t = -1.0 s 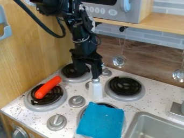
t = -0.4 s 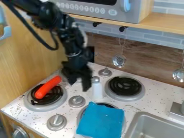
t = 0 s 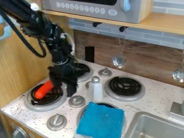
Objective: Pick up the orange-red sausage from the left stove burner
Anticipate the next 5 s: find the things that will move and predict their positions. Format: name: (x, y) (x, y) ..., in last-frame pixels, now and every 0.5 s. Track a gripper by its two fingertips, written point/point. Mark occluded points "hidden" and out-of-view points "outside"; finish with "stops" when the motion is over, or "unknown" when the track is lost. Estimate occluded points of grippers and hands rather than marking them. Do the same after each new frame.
orange-red sausage: (48, 87) (48, 87) (48, 87) (48, 87) (48, 87) (48, 87) (48, 87) (49, 82) (55, 76) (65, 78) (69, 84)
black robot gripper: (57, 89)/(70, 97) (45, 87)/(59, 94) (41, 84)/(55, 90) (38, 85)/(53, 91) (37, 87)/(51, 93) (38, 89)/(50, 94) (39, 89)/(49, 93) (41, 84)/(50, 87) (46, 79)/(54, 82) (56, 81)/(64, 84) (60, 87)/(70, 90)

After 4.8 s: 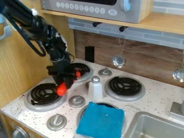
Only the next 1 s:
orange-red sausage: (68, 83) (70, 86) (71, 90)
black robot gripper: (60, 86)/(68, 89) (60, 89)/(72, 92) (60, 93)/(76, 96)

